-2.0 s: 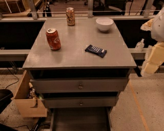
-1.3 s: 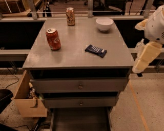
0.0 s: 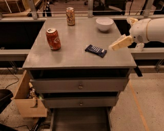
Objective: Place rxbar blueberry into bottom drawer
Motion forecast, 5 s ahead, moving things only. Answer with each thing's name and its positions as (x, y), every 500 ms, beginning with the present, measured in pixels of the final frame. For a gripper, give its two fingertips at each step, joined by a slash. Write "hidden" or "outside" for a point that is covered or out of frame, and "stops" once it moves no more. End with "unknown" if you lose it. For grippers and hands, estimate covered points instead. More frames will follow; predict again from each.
robot gripper: (109, 48)/(128, 20) (108, 48)/(126, 20) (105, 50)/(122, 23) (100, 51)/(116, 28) (97, 53)/(111, 33) (96, 57)/(107, 38) (93, 61)/(105, 40) (90, 62)/(103, 42) (90, 61)/(104, 42) (91, 61)/(106, 43) (92, 58)/(106, 44)

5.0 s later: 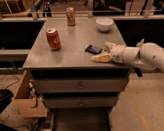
blue rxbar snack bar: (96, 51) (96, 50) (97, 49) (96, 49) (98, 46) (100, 42) (104, 48) (109, 66) (111, 77) (111, 84) (108, 96)
robot gripper: (92, 58)/(106, 44) (95, 53)/(102, 45) (96, 51)/(101, 46) (96, 50)/(101, 45) (98, 48)/(103, 42) (100, 44)/(105, 37) (105, 51)/(109, 42) (110, 71)/(113, 61) (113, 82)/(116, 71) (113, 89)/(115, 79) (109, 101)/(111, 90)

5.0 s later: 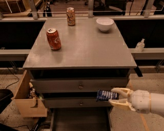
blue rxbar snack bar: (108, 96) (106, 109) (105, 117) (102, 117) (95, 116) (87, 117) (82, 118) (79, 121) (78, 122) (78, 122) (77, 124)
robot gripper: (109, 101)/(111, 90) (108, 113)/(110, 103) (107, 121)/(108, 112) (104, 120)/(105, 111) (96, 119)/(98, 111) (88, 120)/(90, 111) (83, 121)/(85, 114) (80, 123)/(82, 116) (79, 124)/(80, 117) (78, 125)/(80, 117) (78, 126)/(79, 118)

